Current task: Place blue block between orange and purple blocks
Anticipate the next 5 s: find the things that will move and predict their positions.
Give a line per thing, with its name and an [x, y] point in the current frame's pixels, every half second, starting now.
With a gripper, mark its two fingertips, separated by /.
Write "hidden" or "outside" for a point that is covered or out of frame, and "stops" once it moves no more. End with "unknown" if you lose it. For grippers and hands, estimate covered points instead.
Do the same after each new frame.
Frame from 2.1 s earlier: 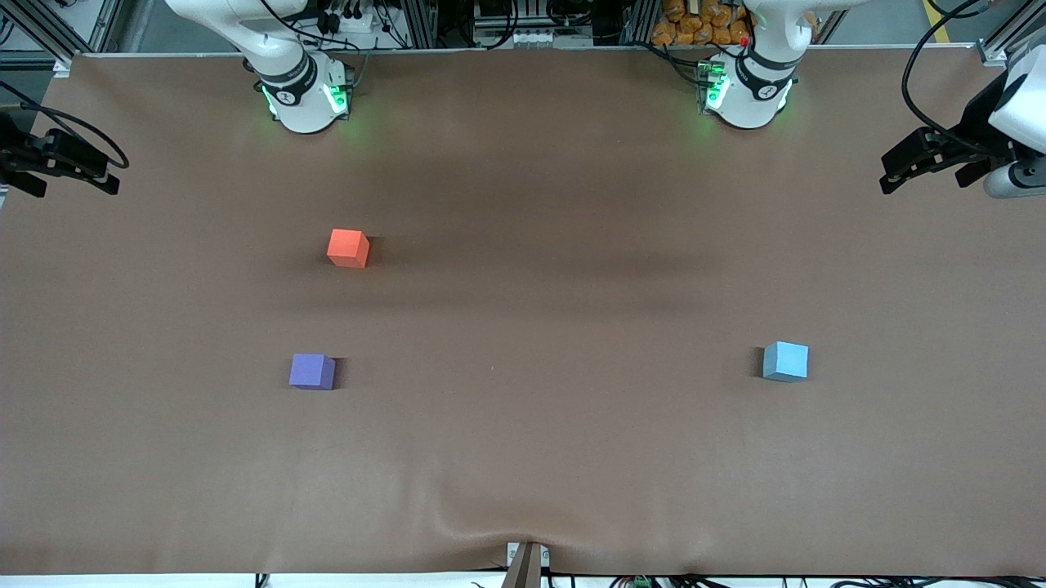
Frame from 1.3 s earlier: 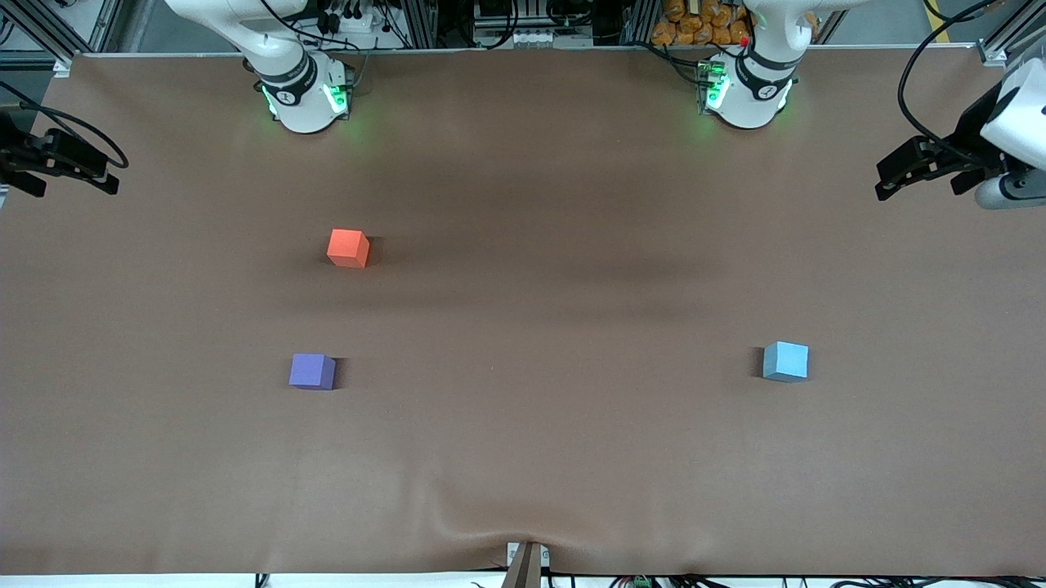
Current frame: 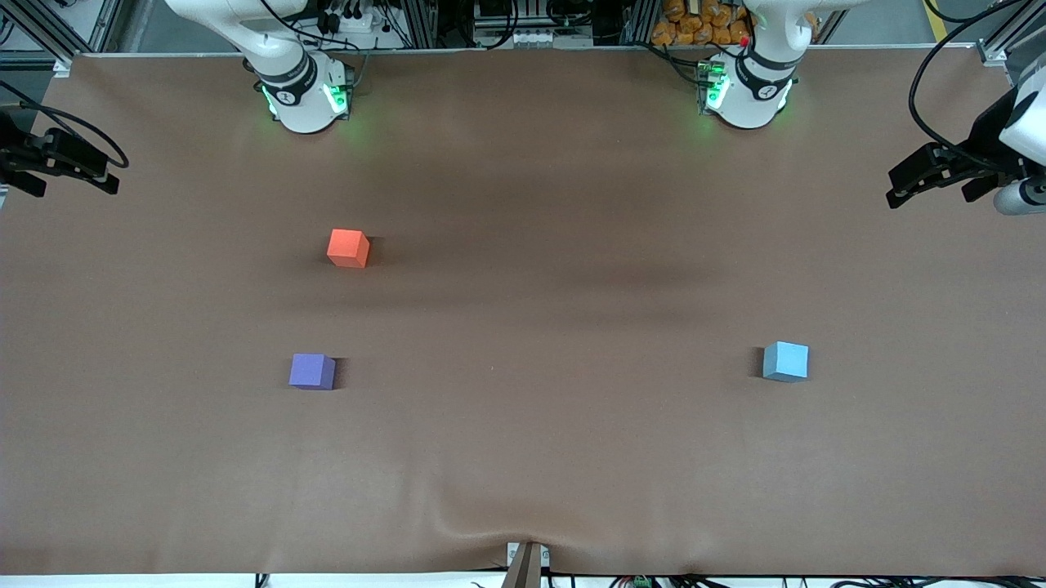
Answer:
light blue block: [786, 361] [786, 361] [786, 361] [786, 361] [786, 361] [786, 361] [786, 361] [786, 361] [777, 365] [727, 371] [619, 357]
robot's left gripper: [892, 203]/[962, 196] [892, 203]/[962, 196] [892, 204]/[962, 197] [846, 250]/[908, 245] [795, 297]/[847, 294] [770, 341]/[818, 341] [771, 355]/[818, 358] [768, 357]/[812, 360] [771, 362]/[799, 364] [717, 371]/[744, 374] [604, 348]/[631, 352]
robot's right gripper: [50, 191]/[117, 188] [51, 191]/[118, 188] [52, 191]/[119, 188] [54, 191]/[121, 188] [53, 192]/[120, 189] [53, 193]/[121, 190] [99, 237]/[166, 230] [154, 271]/[219, 258] [206, 276]/[271, 258] [202, 280]/[267, 263] [208, 285]/[273, 268]

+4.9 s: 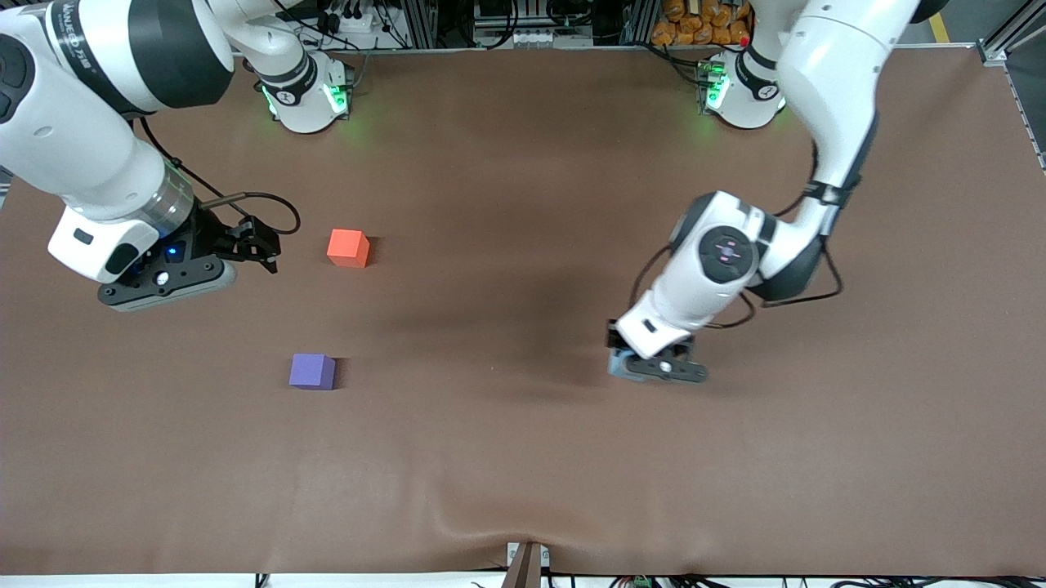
light blue block: [629, 359] [562, 345] [510, 332] [488, 324] stops
robot's left gripper: [618, 353]/[645, 357] [547, 338]/[574, 342] [498, 322]/[524, 329] [478, 314]/[502, 321] [469, 313]/[506, 322] [471, 323]/[516, 332] [566, 347]/[624, 345] [774, 367]/[839, 362] [893, 306]/[966, 302] [910, 237]/[983, 233] [916, 213]/[989, 208]
robot's right gripper: [208, 285]/[272, 268] [209, 285]/[273, 268] [211, 289]/[274, 273] [212, 290]/[275, 273] [212, 290]/[275, 274] [214, 290]/[277, 274] [281, 312]/[336, 293] [405, 319]/[455, 310] [430, 313]/[476, 318] [463, 312]/[507, 319] [458, 316]/[501, 323]

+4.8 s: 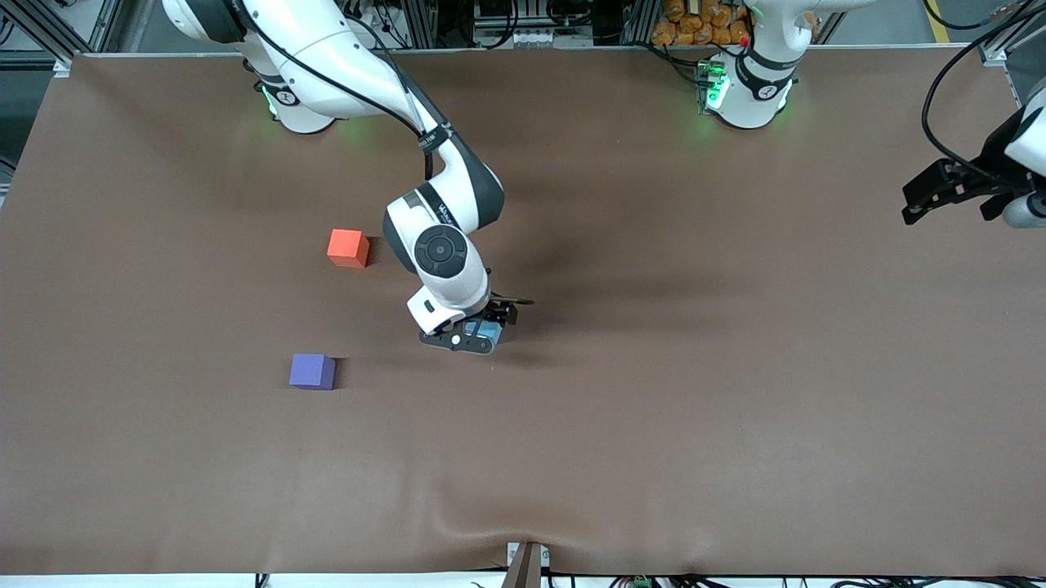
light blue block: [485, 322] [485, 322] [473, 320] [393, 312] [332, 301] stops
robot's left gripper: [909, 220]/[981, 215] [924, 205]/[998, 199] [925, 204]/[999, 198] [924, 205]/[998, 198] [923, 207]/[996, 200] [919, 209]/[992, 203] [908, 208]/[981, 203] stops
robot's right gripper: [459, 315]/[502, 322] [461, 324]/[503, 331] [475, 329]/[500, 333] [409, 329]/[437, 331] [314, 306]/[341, 307] [310, 309]/[335, 310] [314, 310]/[338, 311] [310, 310]/[345, 311] [259, 300]/[306, 303] [132, 270]/[186, 271] [75, 213]/[137, 208]

